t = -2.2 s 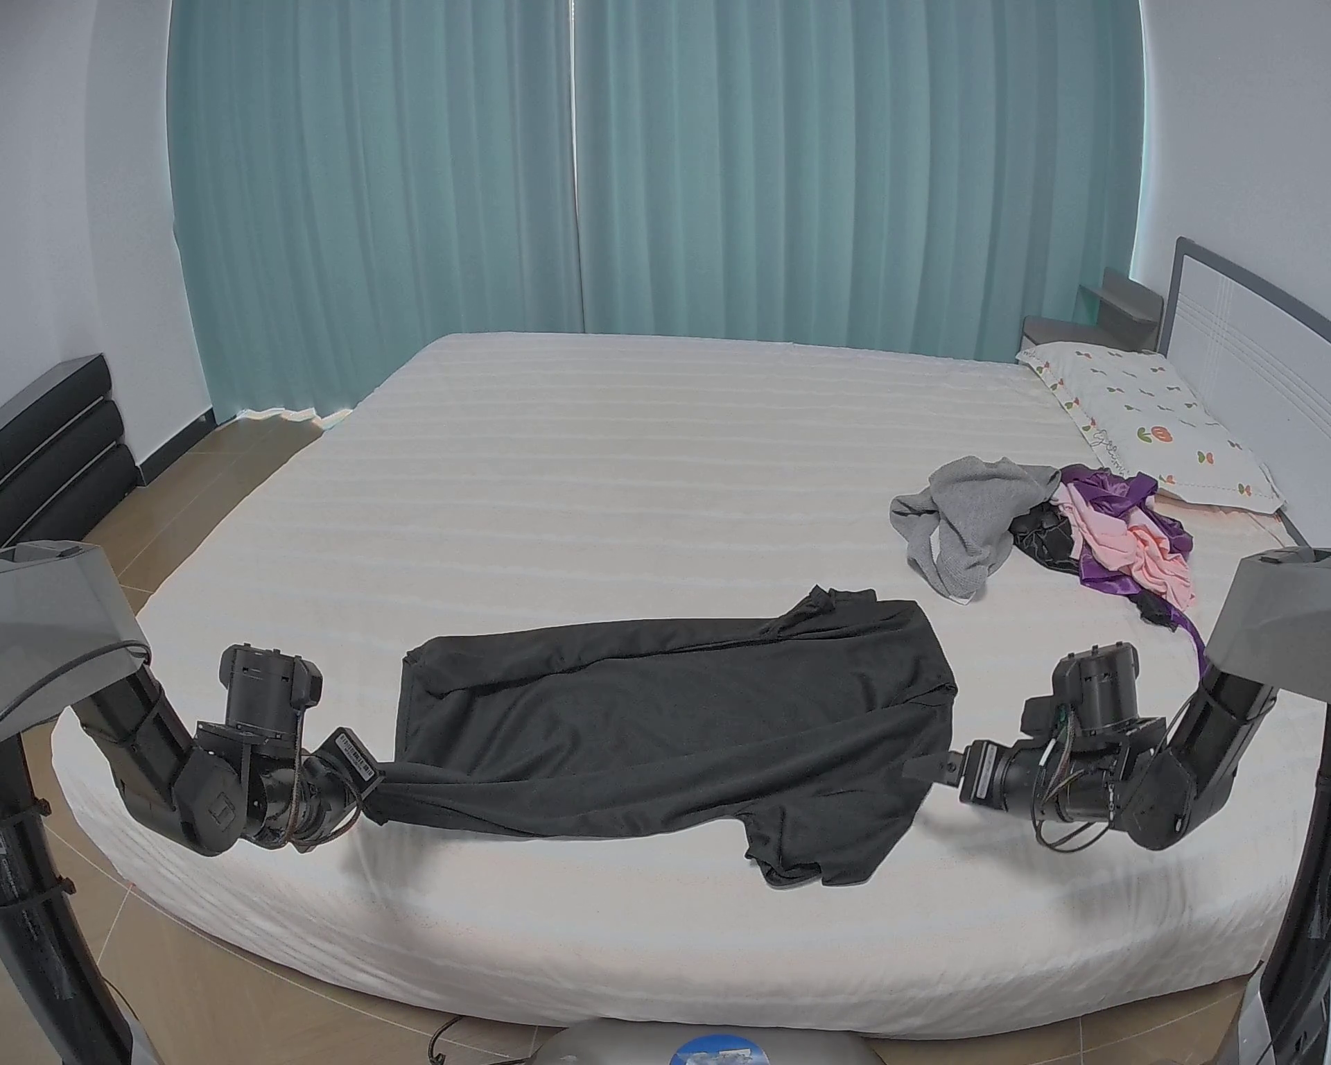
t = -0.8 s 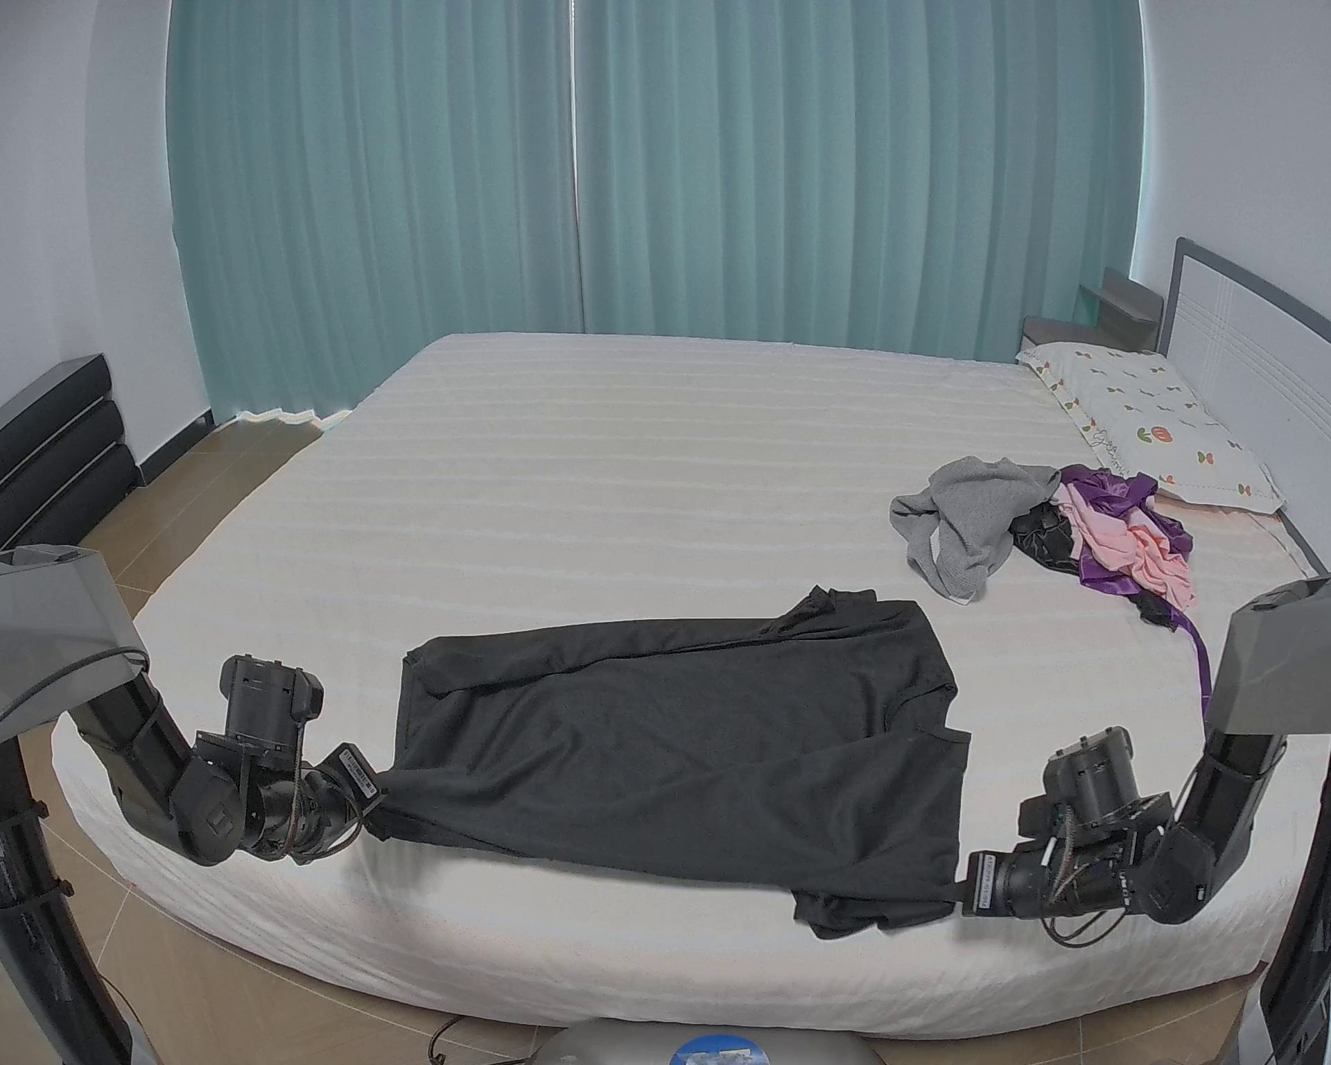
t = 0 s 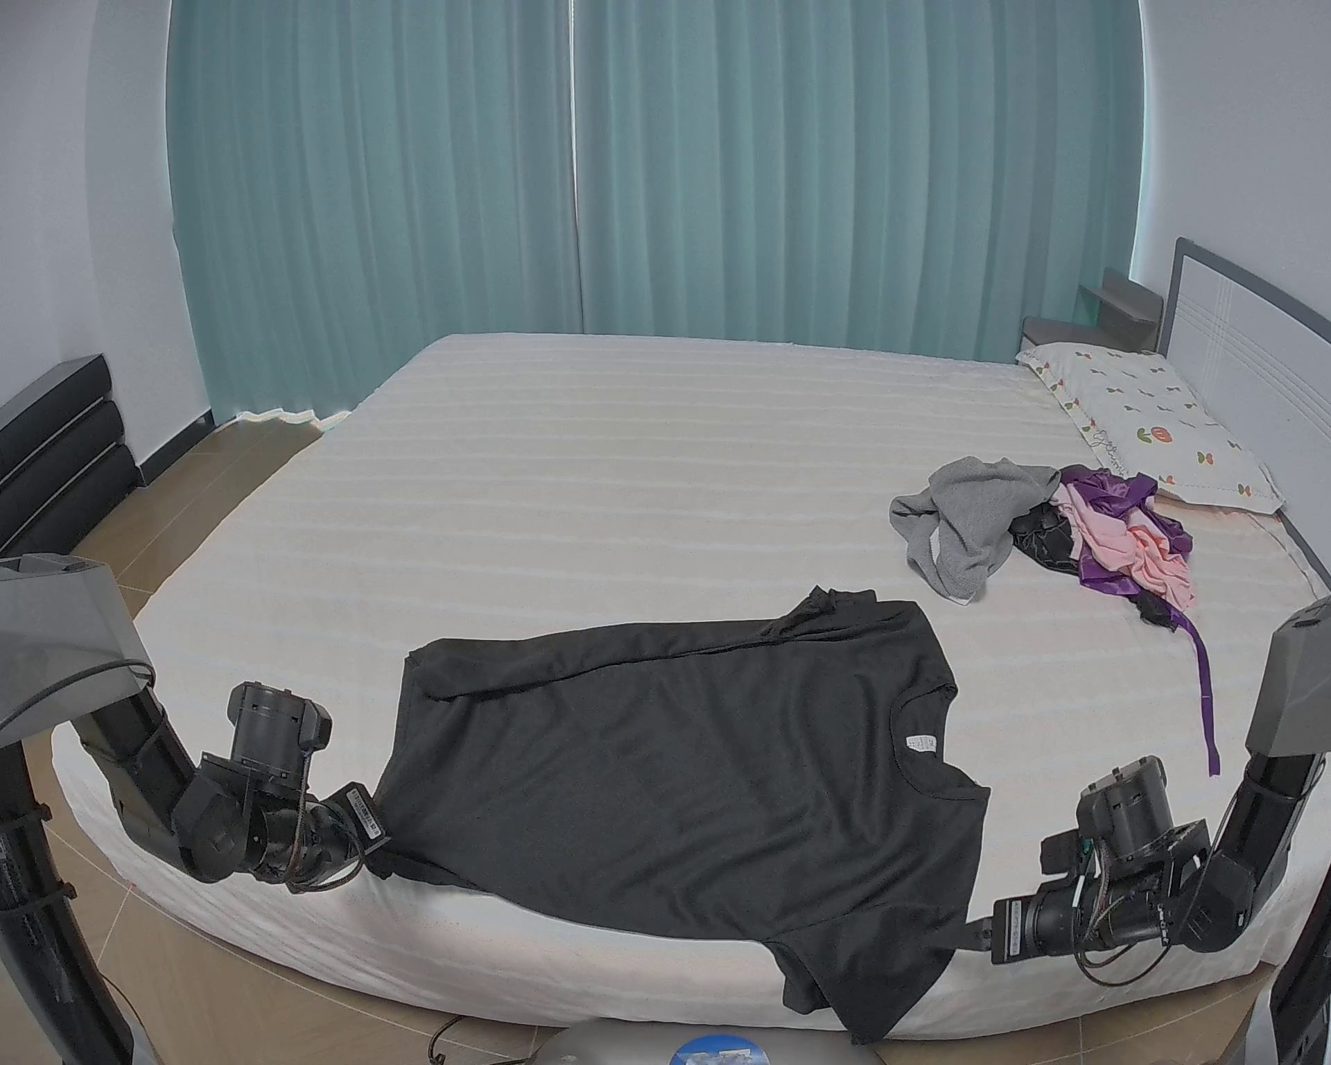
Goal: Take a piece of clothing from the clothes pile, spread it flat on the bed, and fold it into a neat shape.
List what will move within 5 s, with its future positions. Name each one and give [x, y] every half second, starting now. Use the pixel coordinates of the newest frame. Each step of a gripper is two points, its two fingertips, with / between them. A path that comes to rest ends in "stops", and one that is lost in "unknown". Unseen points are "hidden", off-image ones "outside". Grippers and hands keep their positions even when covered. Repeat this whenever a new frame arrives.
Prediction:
black T-shirt: [707, 782] [707, 782] [714, 788] [722, 799] [717, 804] [713, 809] [719, 822] [732, 840] [742, 855] stops
robot's left gripper: [368, 844]/[373, 842] [371, 854]/[375, 852] [369, 862]/[374, 859] [365, 882]/[370, 880] [323, 887]/[404, 853] [317, 817]/[387, 765] [323, 802]/[386, 740] [333, 796]/[390, 724] [366, 779]/[426, 709] [422, 770]/[486, 706] [451, 769]/[508, 716]
robot's right gripper: [944, 939]/[998, 932] [926, 846]/[1000, 853] [976, 877]/[980, 878] [1026, 909]/[1033, 909] [998, 828]/[1067, 840] [1020, 757]/[1074, 795] [1015, 767]/[1070, 804] stops

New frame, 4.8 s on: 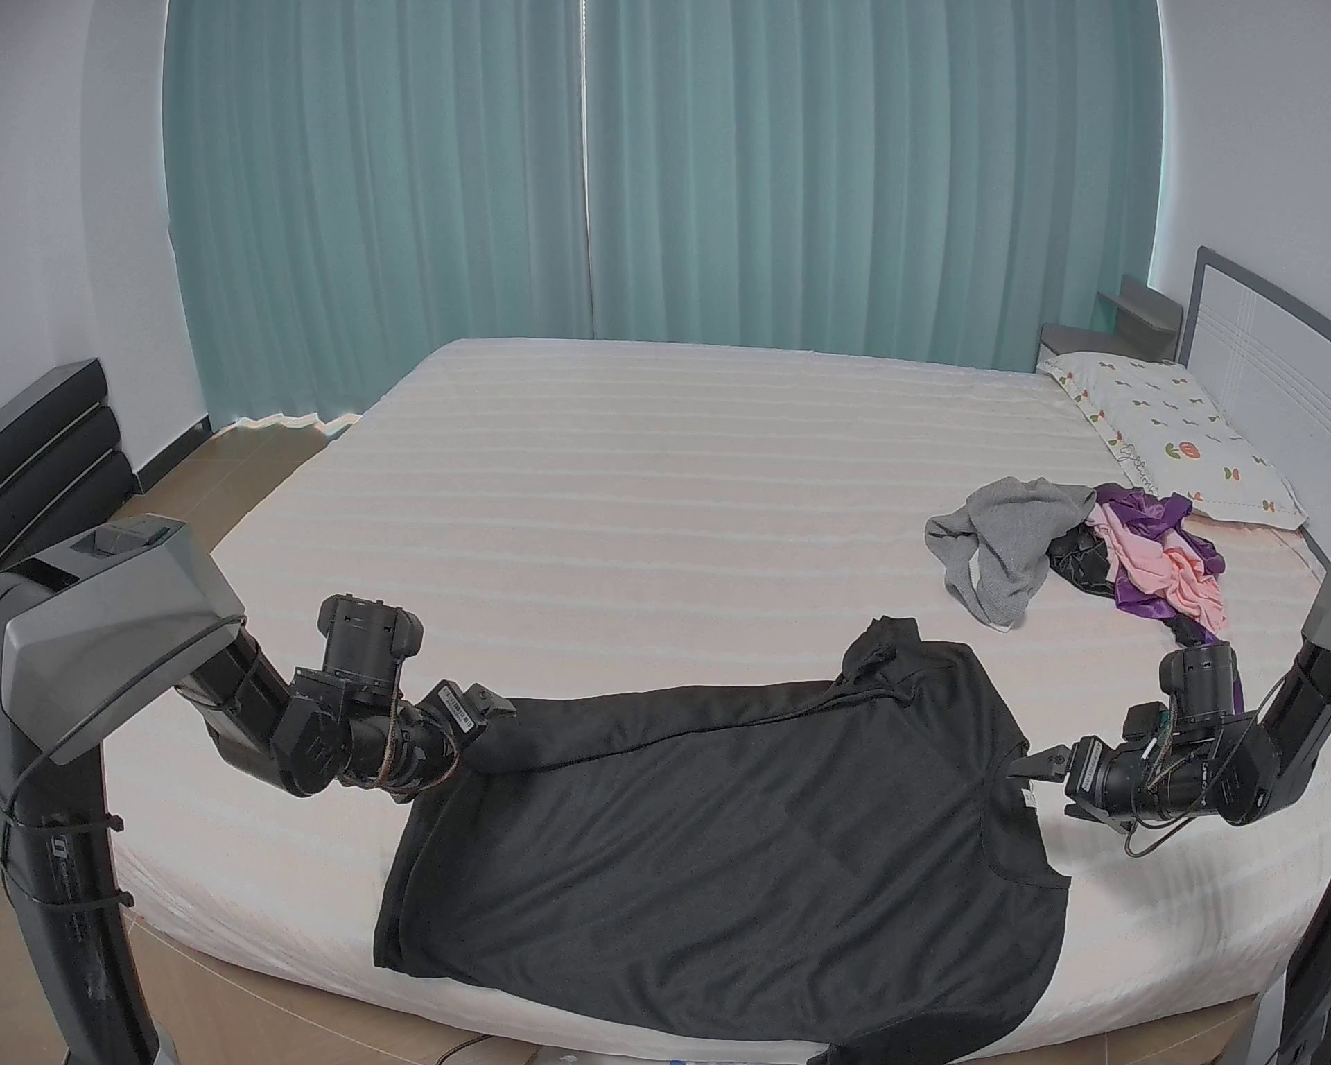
black T-shirt: [742, 855] [742, 855] [742, 855] [742, 855] [742, 855] [742, 855] [734, 845] [720, 830] stops
robot's left gripper: [441, 774]/[507, 713] [488, 734]/[491, 730] [461, 641]/[464, 637] [450, 726]/[511, 661] [451, 753]/[523, 702] [449, 754]/[522, 706] [479, 666]/[483, 663] [440, 576]/[443, 572] [444, 585]/[447, 581] [444, 595]/[447, 592] [440, 606]/[443, 603]
robot's right gripper: [1013, 772]/[1068, 809] [1013, 771]/[1068, 809] [1013, 770]/[1068, 808] [1013, 771]/[1068, 809] [1013, 772]/[1068, 809] [1012, 773]/[1067, 810] [1012, 768]/[1067, 805] [983, 713]/[1043, 750] [909, 621]/[974, 657] [898, 622]/[959, 656] [934, 638]/[939, 641]

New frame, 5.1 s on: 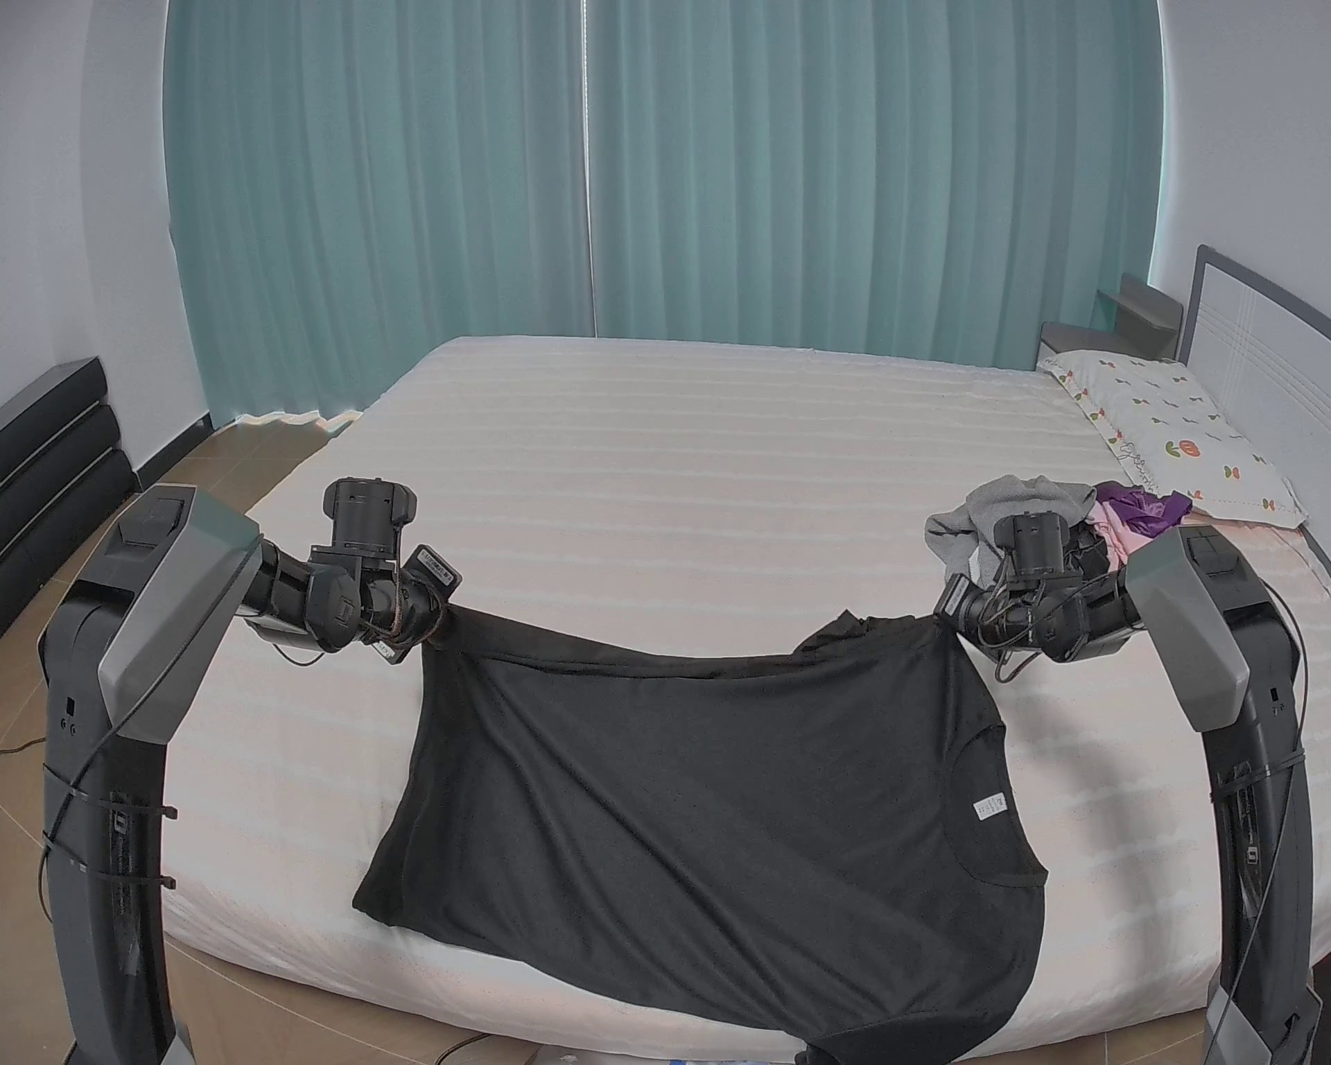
black T-shirt: [713, 828] [726, 790] [726, 797] [726, 804] [726, 801] [730, 759] stops
robot's left gripper: [438, 608]/[441, 604] [438, 607]/[441, 604] [427, 651]/[468, 597] [399, 679]/[451, 610] [380, 795]/[433, 718] [373, 861]/[430, 789] [372, 855]/[432, 790] [398, 847]/[431, 816] [388, 856]/[392, 853] [368, 862]/[372, 859] [368, 862]/[372, 859]
robot's right gripper: [942, 621]/[945, 624] [977, 549]/[980, 553] [940, 586]/[990, 628] [991, 630]/[1042, 679] [1046, 748]/[1095, 797] [1056, 791]/[1103, 836] [1052, 797]/[1100, 843] [1046, 803]/[1094, 847] [1024, 813]/[1076, 853] [1005, 837]/[1064, 863] [982, 840]/[1041, 862]

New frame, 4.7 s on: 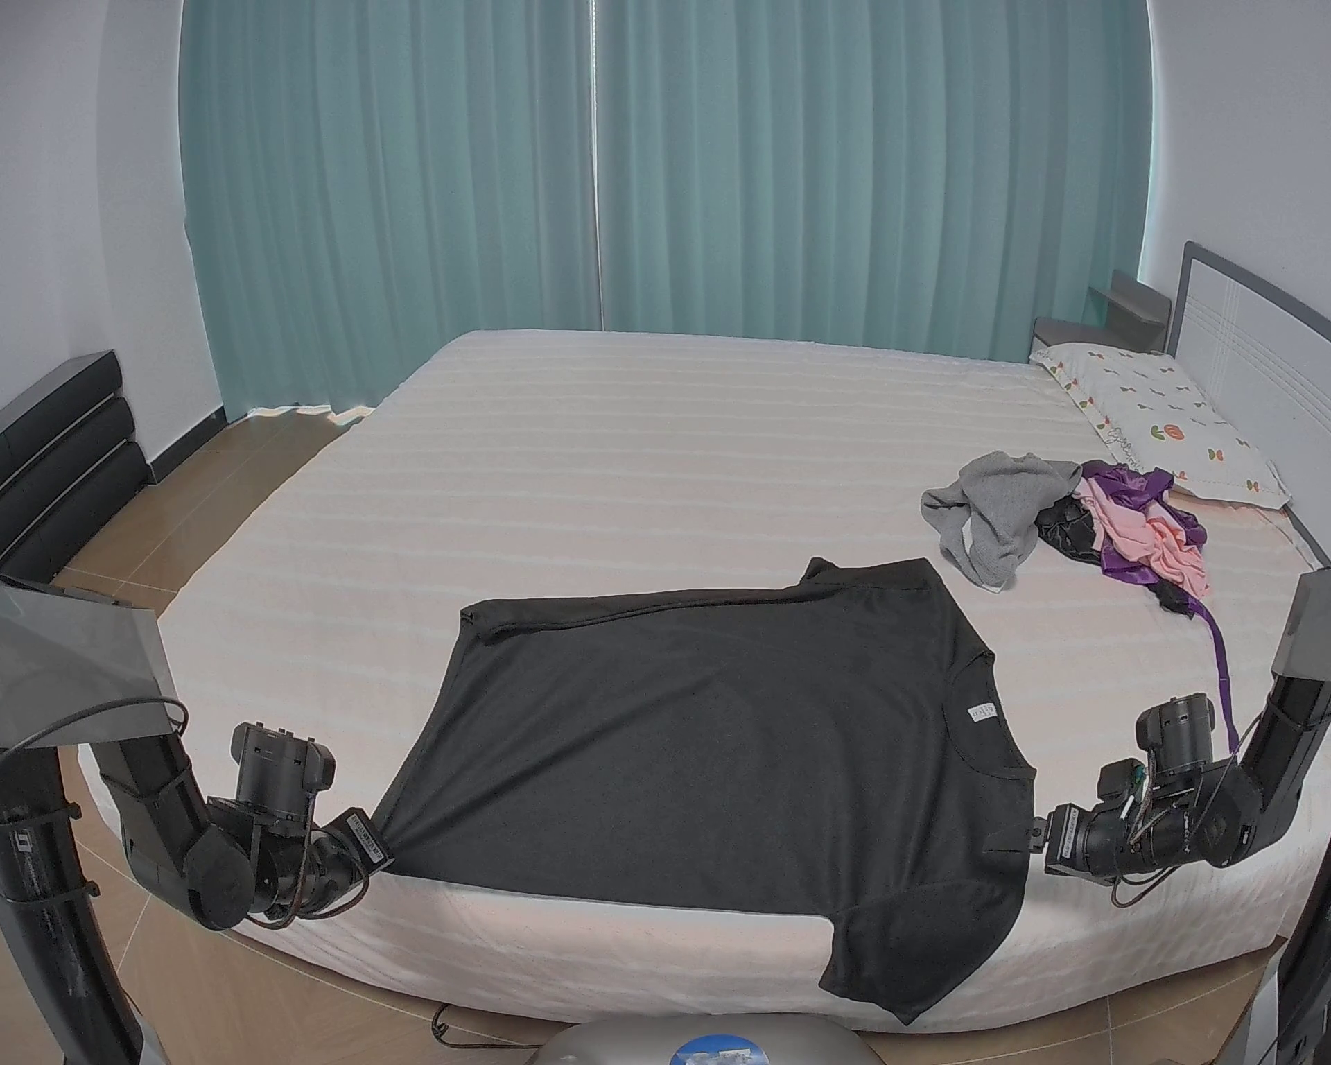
black T-shirt: [734, 753] [734, 753] [734, 753] [740, 757] [740, 758] [740, 759] [740, 759] [753, 760] [787, 768] [806, 790] [807, 813]
robot's left gripper: [367, 861]/[371, 859] [369, 863]/[373, 860] [370, 867]/[374, 864] [368, 869]/[372, 867] [359, 884]/[395, 859] [342, 875]/[408, 821] [323, 842]/[380, 780] [321, 833]/[375, 766] [325, 824]/[373, 752] [337, 822]/[385, 747] [380, 776]/[432, 700]
robot's right gripper: [989, 845]/[1049, 868] [978, 843]/[1037, 864] [1005, 862]/[1008, 863] [1041, 865]/[1044, 866] [1045, 869]/[1050, 870] [1023, 812]/[1075, 843] [1039, 743]/[1083, 789] stops

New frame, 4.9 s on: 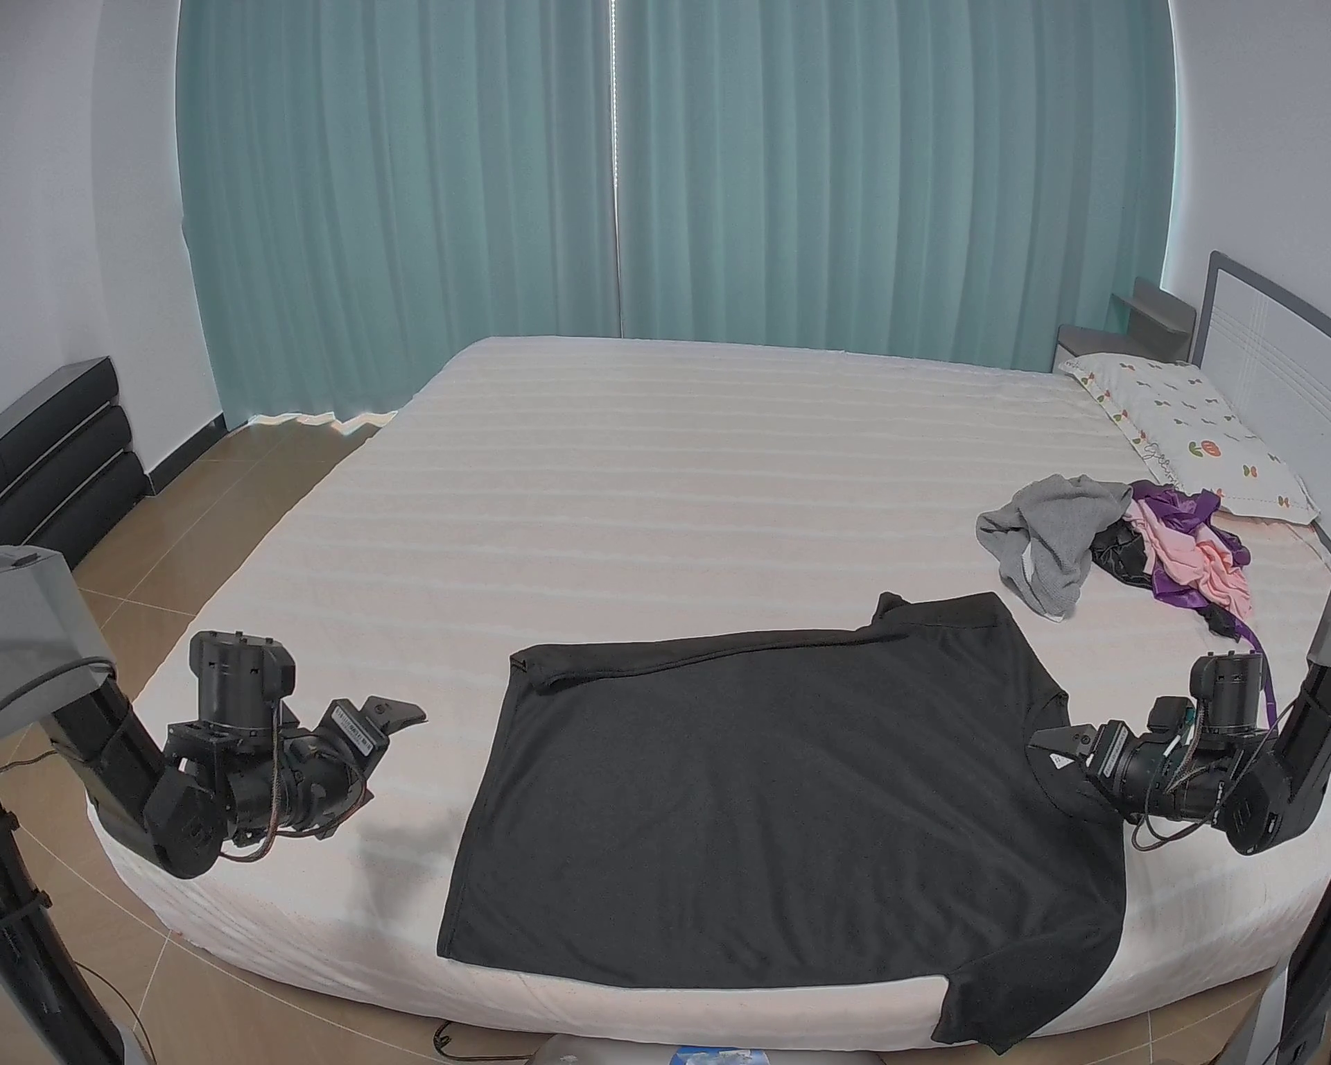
robot's left gripper: [367, 794]/[418, 719] [440, 714]/[493, 642] [509, 708]/[568, 647] [536, 688]/[595, 629] [520, 592]/[557, 519] [478, 608]/[520, 540] [523, 676]/[581, 615] [535, 690]/[593, 632] [547, 612]/[550, 608] [529, 608]/[532, 605] [488, 642]/[539, 585]
robot's right gripper: [1035, 742]/[1080, 787] [1031, 746]/[1076, 791] [1027, 755]/[1074, 798] [1018, 763]/[1066, 805] stops

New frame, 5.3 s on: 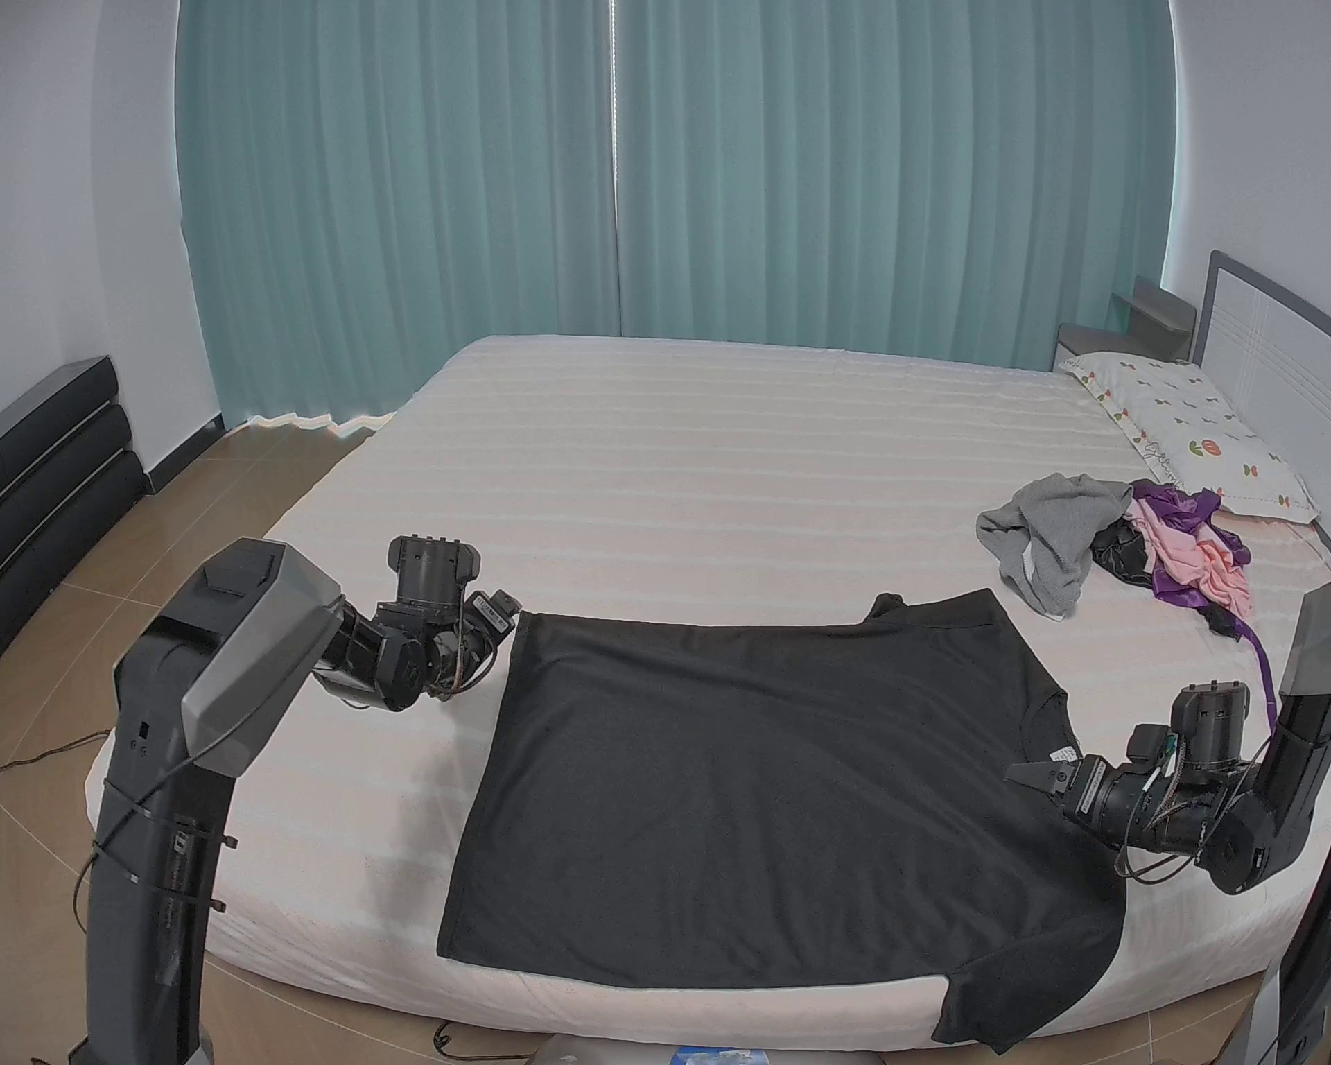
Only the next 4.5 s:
black T-shirt: [799, 803] [799, 803] [799, 777] [787, 772] [772, 773] [757, 774] stops
robot's left gripper: [463, 670]/[517, 610] [434, 741]/[499, 676] [436, 804]/[497, 727] [441, 837]/[499, 760] [432, 858]/[493, 785] [384, 898]/[452, 844] [383, 913]/[457, 867] [412, 892]/[426, 884] [408, 893]/[412, 890] [406, 888]/[411, 885]
robot's right gripper: [1010, 774]/[1059, 810] [1010, 764]/[1062, 798] [1022, 787]/[1076, 820] [1028, 803]/[1080, 836] [1025, 811]/[1078, 844] [1023, 819]/[1076, 851] [1022, 823]/[1075, 854] [1021, 826]/[1075, 857] [1016, 849]/[1073, 874] [1017, 845]/[1073, 870]

